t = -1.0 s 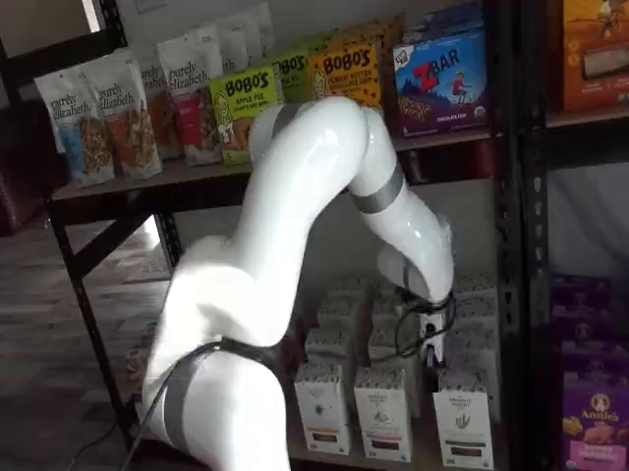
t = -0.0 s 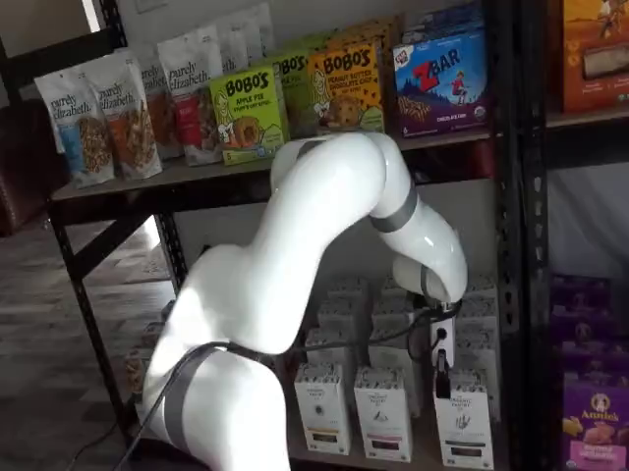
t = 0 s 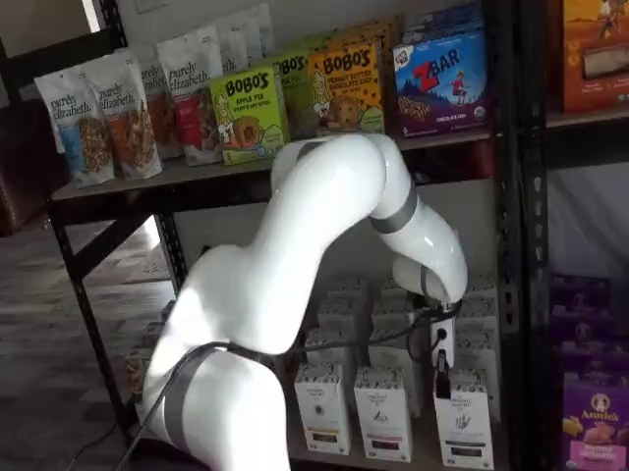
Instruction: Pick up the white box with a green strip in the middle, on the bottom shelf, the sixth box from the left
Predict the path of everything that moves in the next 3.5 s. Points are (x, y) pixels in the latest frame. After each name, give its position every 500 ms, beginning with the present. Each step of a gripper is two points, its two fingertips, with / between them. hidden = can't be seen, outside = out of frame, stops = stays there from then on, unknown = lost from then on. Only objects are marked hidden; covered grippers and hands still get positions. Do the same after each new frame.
white box with green strip: (464, 420) (464, 420) (464, 420) (464, 420) (464, 420) (462, 417) (450, 410) (430, 402)
gripper: (444, 393)/(445, 363) (448, 398)/(450, 368) (451, 407)/(452, 377) (452, 407)/(452, 384) (451, 405)/(451, 385) (449, 402)/(449, 384) (437, 397)/(438, 377) (416, 392)/(417, 371)

